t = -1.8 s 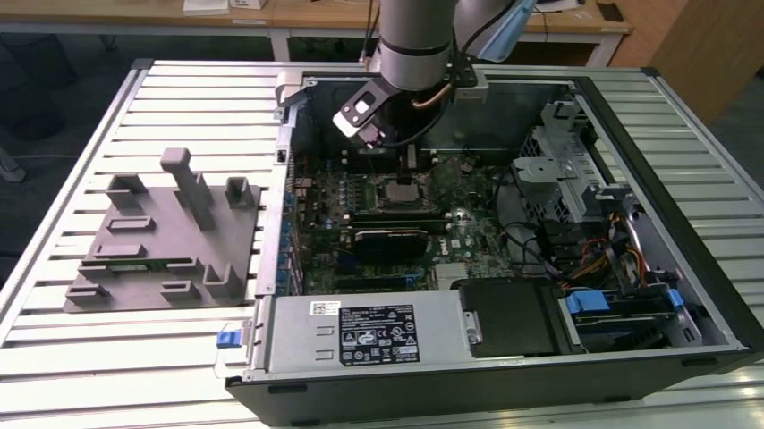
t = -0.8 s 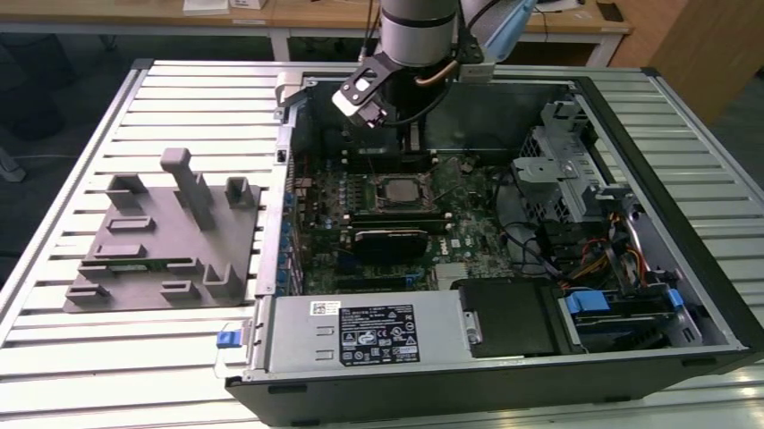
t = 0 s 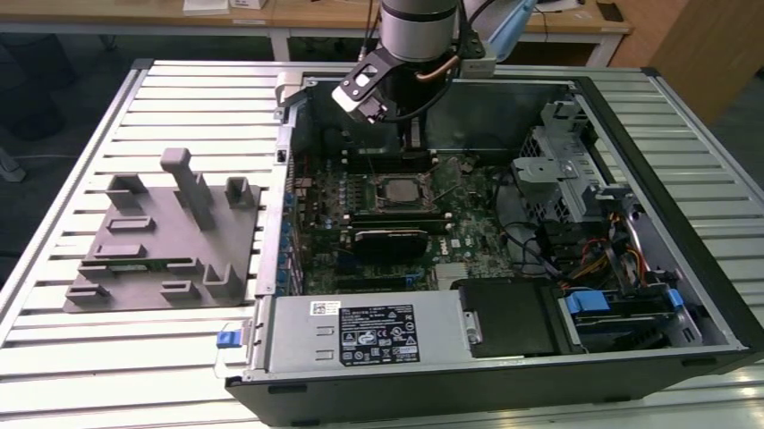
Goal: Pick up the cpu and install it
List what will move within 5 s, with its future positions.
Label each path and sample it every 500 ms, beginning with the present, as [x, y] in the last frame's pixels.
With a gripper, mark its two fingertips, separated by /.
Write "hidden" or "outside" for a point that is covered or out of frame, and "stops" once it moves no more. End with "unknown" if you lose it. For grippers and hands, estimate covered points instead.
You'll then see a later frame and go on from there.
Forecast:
gripper: [407, 166]/[407, 166] [407, 166]/[407, 166] [408, 165]/[408, 165] [408, 162]/[408, 162] [408, 161]/[408, 161] [412, 161]/[412, 161] [423, 161]/[423, 160] [437, 161]/[437, 160] [451, 160]/[451, 160] [462, 160]/[462, 160] [467, 162]/[467, 161]

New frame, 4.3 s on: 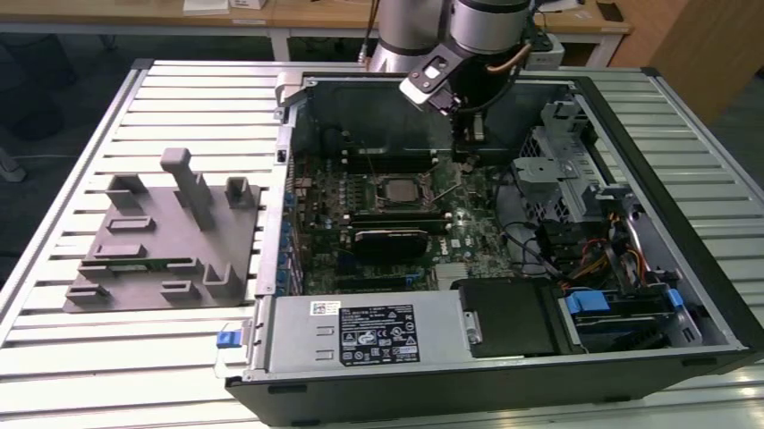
metal CPU socket load plate: [444, 181] [444, 181] [444, 181] [444, 181] [444, 181] [444, 181] [443, 180] [439, 179] [435, 178] [430, 178] [424, 178]
gripper: [458, 160]/[458, 160] [465, 161]/[465, 161] [469, 163]/[469, 163] [471, 166]/[471, 166] [472, 169]/[471, 169] [470, 172]/[470, 172] [470, 172]/[470, 172] [466, 172]/[466, 172] [458, 173]/[458, 172] [450, 173]/[450, 172] [441, 173]/[440, 172]

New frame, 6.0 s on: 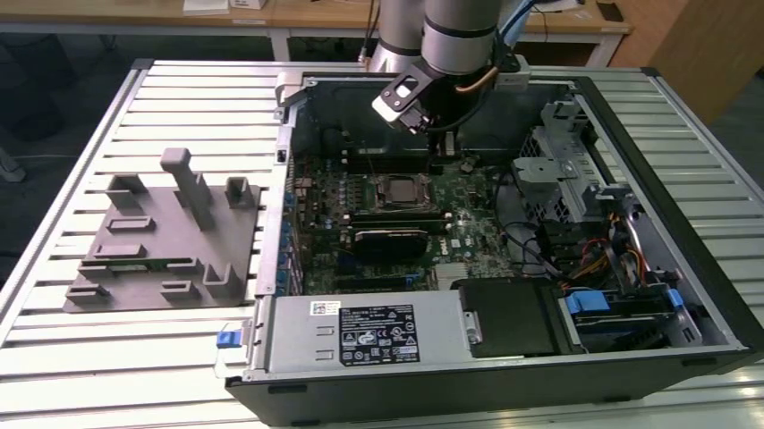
gripper: [434, 173]/[434, 172] [432, 173]/[432, 173] [431, 173]/[431, 173] [428, 175]/[428, 175] [422, 178]/[422, 177] [415, 179]/[415, 179] [411, 181]/[411, 181] [408, 183]/[408, 182] stops

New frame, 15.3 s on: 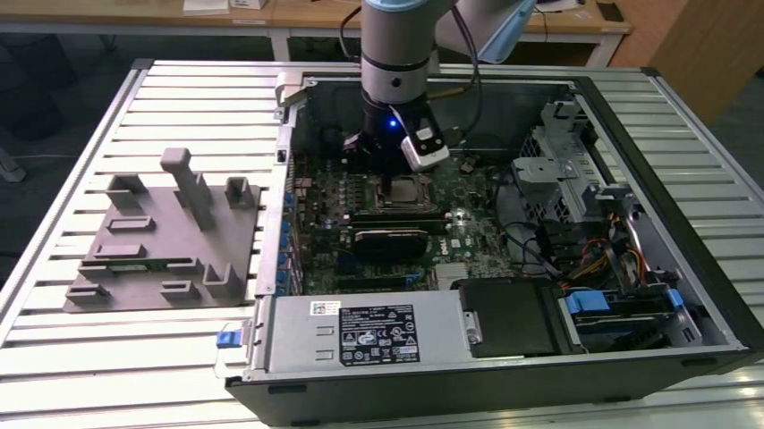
gripper: [386, 189]/[386, 189] [384, 191]/[384, 191] [384, 192]/[383, 192] [384, 192]/[383, 191] [384, 191]/[383, 191] [384, 189]/[384, 189] [384, 185]/[384, 185] [385, 181]/[384, 181] [385, 181]/[385, 181] [392, 181]/[392, 181] [402, 181]/[401, 181]

